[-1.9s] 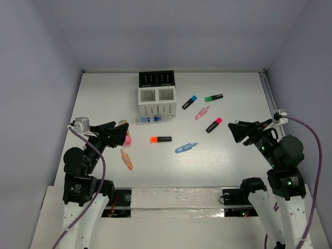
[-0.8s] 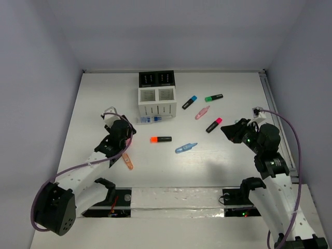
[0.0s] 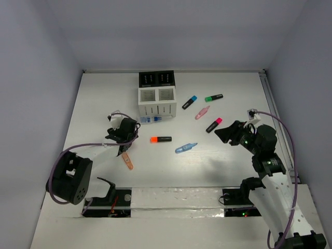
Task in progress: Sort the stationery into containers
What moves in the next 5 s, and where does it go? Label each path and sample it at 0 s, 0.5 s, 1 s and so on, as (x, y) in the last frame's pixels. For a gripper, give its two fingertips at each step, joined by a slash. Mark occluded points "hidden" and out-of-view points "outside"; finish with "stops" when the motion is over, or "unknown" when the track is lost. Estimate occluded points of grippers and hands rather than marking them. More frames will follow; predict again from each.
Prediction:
pink-capped clear tube of pens: (126, 134) (130, 133) (152, 129) (161, 132) (162, 139) (163, 141) (163, 141) (163, 142) (165, 140) (167, 132) (167, 129)
robot's left gripper: (121, 139)/(131, 133) (124, 133)/(131, 129) (150, 125)/(156, 124) (157, 136)/(161, 137) (159, 144)/(163, 146) (160, 145)/(163, 147) (160, 145)/(164, 147) (160, 145)/(164, 148) (160, 142)/(165, 145) (157, 137)/(162, 139) (160, 136)/(163, 137)
robot's right gripper: (215, 130)/(221, 130) (211, 130)/(218, 129) (186, 140)/(192, 133) (174, 134)/(182, 125) (167, 128)/(173, 123) (164, 132)/(167, 129) (167, 138)/(169, 136) (166, 136)/(168, 134) (168, 132)/(169, 131) (174, 123)/(174, 124) (171, 124)/(171, 126)

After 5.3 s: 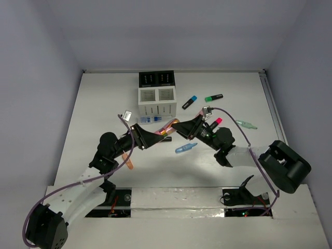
pink-capped clear tube of pens: (166, 130) (163, 113) (155, 87) hidden hidden hidden (148, 95) stops
clear bottle with blue cap: (149, 120) (149, 120) (149, 120) (149, 120) (149, 123) (149, 128) (149, 132) (149, 136) stops
robot's left gripper: (161, 136)/(163, 136) (156, 117)/(161, 116) (147, 91)/(155, 90) (141, 95)/(149, 95) (141, 97)/(149, 98) (141, 89)/(155, 90) (127, 107)/(133, 105) (140, 126)/(147, 125) (146, 127)/(157, 128) (147, 129)/(158, 131) (143, 121)/(156, 122)
robot's right gripper: (172, 124)/(171, 126) (175, 126)/(175, 128) (186, 131)/(194, 129) (186, 138)/(197, 135) (184, 141)/(194, 137) (182, 142)/(191, 138) (186, 141)/(187, 140) (182, 142)/(187, 140) (181, 143)/(187, 141) (181, 143)/(187, 141) (173, 143)/(174, 143)

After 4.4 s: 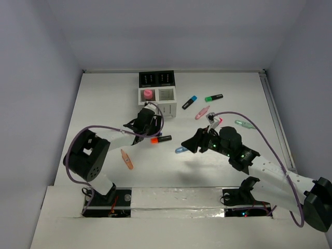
clear bottle with blue cap: (149, 135) (148, 135) (147, 135) (147, 133) (146, 130) (145, 127) (156, 135) (164, 148) (166, 156) stops
robot's left gripper: (148, 128)/(159, 130) (144, 125)/(156, 126) (129, 106)/(143, 104) (132, 119)/(146, 117) (132, 123)/(144, 121) (133, 129)/(144, 126) (136, 129)/(146, 128) (149, 133)/(157, 136) (158, 148)/(165, 155) (159, 152)/(167, 161) (165, 160)/(167, 164)
robot's right gripper: (181, 143)/(187, 141) (175, 144)/(177, 144) (153, 137)/(161, 130) (151, 140)/(158, 129) (149, 135)/(153, 128) (151, 132)/(153, 129) (156, 131)/(157, 127) (172, 150)/(172, 147) (171, 158)/(171, 155) (170, 157)/(169, 154) (169, 157)/(168, 155)

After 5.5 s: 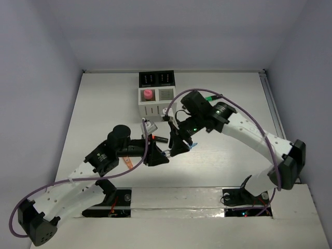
clear bottle with blue cap: (166, 154) (166, 145) (165, 137) (166, 135) (165, 130) (166, 94) (163, 78) (155, 77) hidden hidden (146, 80)
robot's left gripper: (167, 156)/(169, 160) (165, 144)/(167, 148) (167, 139)/(169, 143) (169, 139)/(171, 142) (167, 135)/(171, 143) (151, 135)/(160, 141) (141, 136)/(154, 136) (138, 136)/(152, 135) (139, 137)/(153, 136) (138, 136)/(151, 135) (140, 130)/(142, 130)
robot's right gripper: (170, 155)/(169, 148) (176, 136)/(182, 121) (168, 130)/(173, 123) (162, 135)/(165, 129) (163, 129)/(165, 127) (166, 80)/(170, 79) (161, 72)/(166, 70) (149, 71)/(153, 69) (146, 77)/(153, 73) (148, 69)/(154, 66) (152, 115)/(152, 115)

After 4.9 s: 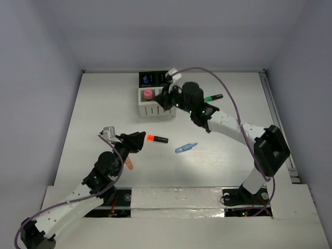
black highlighter with orange cap: (158, 139) (158, 139) (158, 139) (160, 138) (161, 93) (166, 67) (166, 66) (165, 81) (168, 82) stops
robot's left gripper: (139, 132)/(144, 132) (134, 126)/(135, 125) (122, 128)/(130, 127) (124, 129)/(131, 127) (135, 130)/(143, 130) (144, 132)/(151, 132) (147, 133)/(155, 134) (147, 132)/(155, 133) stops
robot's right gripper: (153, 98)/(153, 98) (149, 138)/(157, 129) (150, 142)/(157, 132) (153, 138)/(155, 135) (149, 87)/(152, 84) (165, 60)/(168, 59) (161, 59)/(165, 58) (158, 64)/(168, 62) (182, 71)/(193, 73) (188, 98)/(199, 101) (188, 98)/(194, 99)

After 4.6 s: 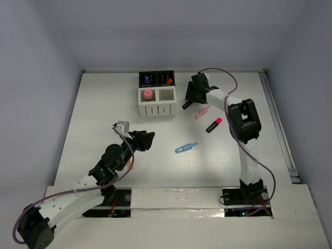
black highlighter with blue cap: (189, 102) (189, 101) (189, 96) (187, 78) (167, 63) (166, 72) (167, 80) stops
robot's right gripper: (188, 98)/(198, 100) (188, 97)/(194, 99) (188, 96)/(191, 97) (190, 64)/(194, 65) (166, 57)/(170, 57) (162, 61)/(166, 60) (160, 66)/(171, 64) (212, 79)/(223, 84) (208, 94)/(219, 100) (210, 91)/(217, 93) (213, 91)/(216, 92)

